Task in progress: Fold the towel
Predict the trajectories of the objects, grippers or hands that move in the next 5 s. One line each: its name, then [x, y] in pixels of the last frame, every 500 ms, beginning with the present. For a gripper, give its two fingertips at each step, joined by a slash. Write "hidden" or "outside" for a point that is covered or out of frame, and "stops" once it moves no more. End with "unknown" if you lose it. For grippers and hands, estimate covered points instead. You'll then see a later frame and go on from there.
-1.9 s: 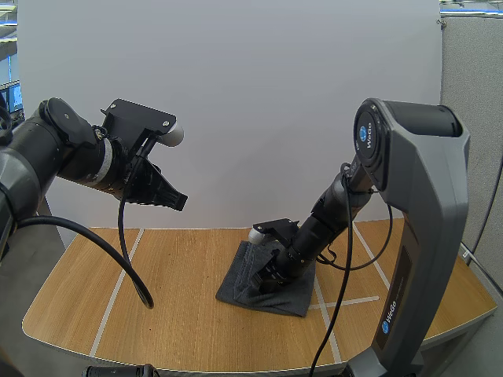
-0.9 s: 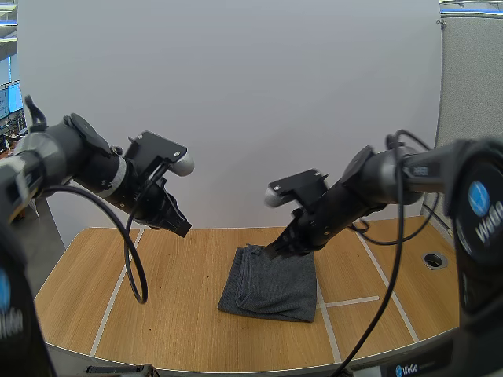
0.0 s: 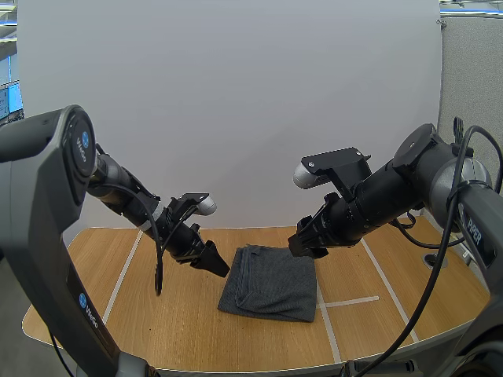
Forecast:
dark gray towel: [272, 284] [272, 284] [272, 284] [272, 284] [272, 284] [271, 283] [269, 281] [264, 279] [263, 280] [267, 282] [267, 283]
left gripper: [226, 273]/[216, 261] [248, 273]/[237, 274] [250, 280]/[239, 280] [258, 279]/[243, 278] [262, 279]/[249, 277] [253, 276]/[249, 274] [247, 272]/[244, 270] [237, 267]/[233, 266] [233, 271]/[229, 270] [242, 265]/[231, 266] [244, 255]/[232, 254]

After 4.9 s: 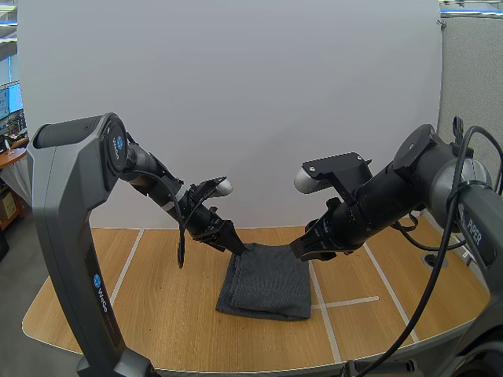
dark gray towel: [267, 283] [267, 283] [269, 283] [270, 283] [270, 283] [273, 283] [264, 281] [259, 274] [253, 269] [252, 273] [251, 274]
left gripper: [243, 251]/[231, 250] [248, 270]/[235, 273] [253, 274]/[239, 278] [256, 273]/[242, 277] [258, 274]/[244, 278] [264, 277]/[255, 279] [247, 277]/[242, 278] [244, 263]/[239, 265] [240, 256]/[236, 258] [248, 258]/[232, 260] [244, 254]/[227, 252]

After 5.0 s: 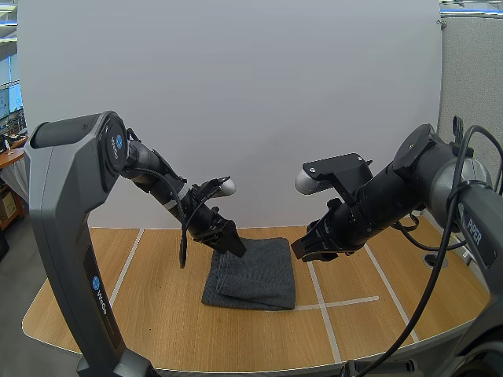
left gripper: [244, 254]/[227, 252] [238, 269]/[222, 268] [237, 273]/[221, 275] [243, 273]/[226, 273] [231, 274]/[212, 270] [226, 272]/[207, 268] [226, 269]/[204, 267] [231, 257]/[220, 258] [232, 260]/[227, 262] [243, 275]/[238, 276] [244, 291]/[239, 292]
right gripper: [294, 251]/[305, 258] [294, 251]/[305, 258] [294, 251]/[305, 258] [294, 251]/[305, 258] [294, 251]/[305, 258] [293, 250]/[303, 260] [291, 250]/[300, 264] [274, 264]/[278, 281] [269, 278]/[272, 297] [270, 282]/[272, 301] [269, 275]/[272, 292]

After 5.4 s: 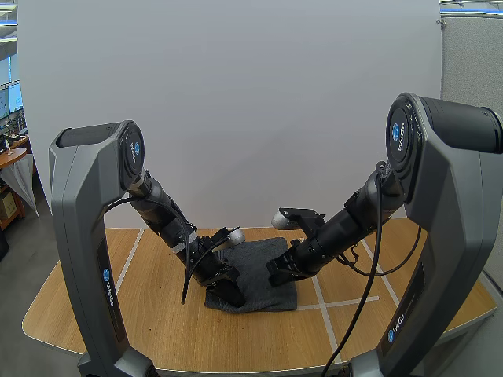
dark gray towel: [251, 276] [251, 276] [251, 276] [251, 276] [251, 276] [252, 276] [254, 275] [256, 273] [229, 265] [175, 259] [143, 255]
left gripper: [242, 303]/[237, 304] [240, 303]/[236, 304] [225, 275]/[219, 276] [206, 261]/[193, 263] [212, 270]/[192, 273] [221, 265]/[202, 270] [239, 267]/[224, 270] [239, 269]/[233, 269] [211, 257]/[207, 258] [158, 250]/[154, 250] [127, 247]/[123, 247]
right gripper: [269, 268]/[271, 282] [273, 279]/[278, 292] [280, 259]/[286, 271] [301, 244]/[303, 260] [300, 237]/[294, 254] [299, 231]/[306, 244] [295, 227]/[308, 233] stops

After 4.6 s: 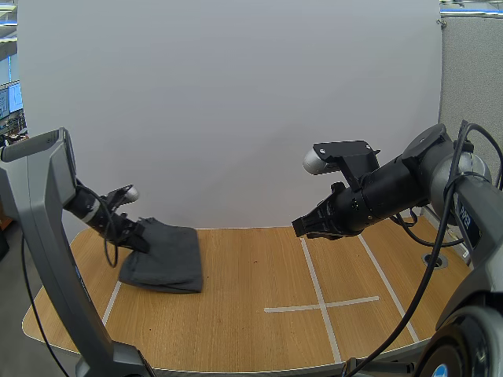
dark gray towel: [164, 258] [138, 255] [112, 252] [97, 249] [99, 247] [99, 248] [96, 251] stops
left gripper: [147, 249]/[143, 249] [122, 247]/[118, 246] [97, 244]/[93, 244] [83, 242]/[80, 241] [87, 240]/[83, 239] [87, 241]/[83, 240] [84, 244]/[80, 242] [84, 246]/[76, 243] [89, 248]/[72, 240] [68, 197]/[54, 196] [70, 121]/[56, 121]
right gripper: [295, 228]/[309, 234] [294, 226]/[308, 233] [293, 225]/[307, 232] [292, 223]/[306, 232] [292, 222]/[306, 232] [292, 221]/[306, 232] [292, 221]/[306, 232] [292, 221]/[306, 232] [292, 221]/[306, 232] [294, 225]/[308, 234] [287, 207]/[300, 216]

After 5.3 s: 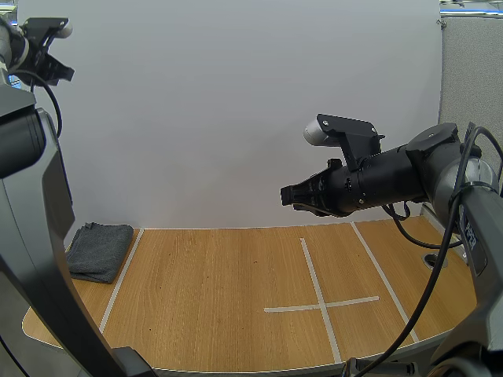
left gripper: [72, 75]/[57, 77] [74, 65]/[59, 68] [74, 65]/[59, 68] [74, 65]/[59, 68] outside outside [155, 22]/[110, 2] [163, 107]/[115, 74] [157, 170]/[102, 103] [161, 222]/[106, 160] [178, 287]/[126, 251]
right gripper: [283, 196]/[296, 206] [274, 177]/[292, 175] [282, 200]/[315, 164] [305, 250]/[347, 193] [304, 255]/[345, 198] stops

